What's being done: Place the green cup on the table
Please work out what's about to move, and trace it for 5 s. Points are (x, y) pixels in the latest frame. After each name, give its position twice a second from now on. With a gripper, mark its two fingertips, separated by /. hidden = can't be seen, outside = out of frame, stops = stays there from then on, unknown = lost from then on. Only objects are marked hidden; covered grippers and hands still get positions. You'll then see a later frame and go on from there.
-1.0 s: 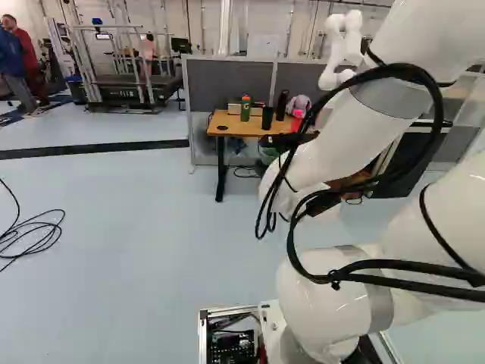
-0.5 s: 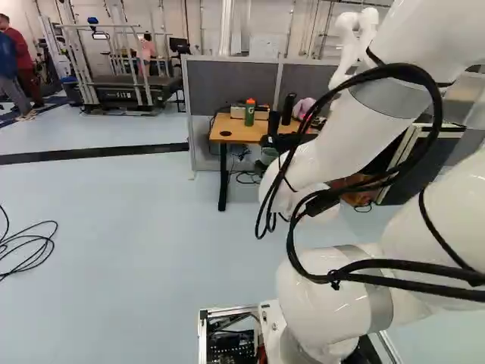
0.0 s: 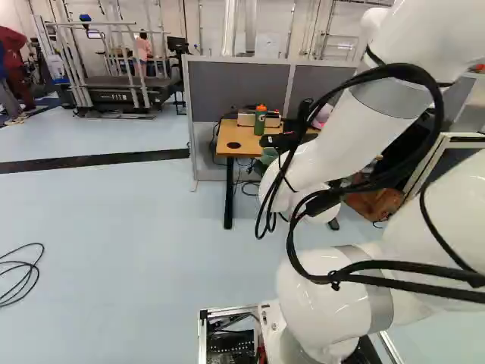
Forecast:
green cup: (271, 158) (271, 158) (272, 155) (273, 143) (273, 136) hidden hidden hidden hidden hidden hidden
black robot gripper: (259, 162)/(283, 162) (259, 162)/(283, 162) (259, 158)/(283, 158) (260, 146)/(284, 146) (260, 138)/(283, 138) (261, 135)/(282, 135) (260, 134)/(281, 134) (259, 138)/(279, 138) (259, 143)/(278, 143) (257, 148)/(279, 148) (253, 146)/(284, 147)

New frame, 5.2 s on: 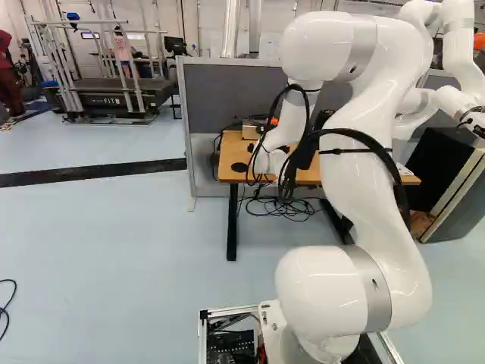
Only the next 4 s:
black robot gripper: (251, 146)/(286, 147) (251, 144)/(287, 146) (252, 144)/(289, 146) (252, 148)/(291, 150) (252, 152)/(292, 154) (252, 154)/(292, 156) (251, 156)/(292, 157) (251, 159)/(294, 161) (250, 162)/(294, 163)

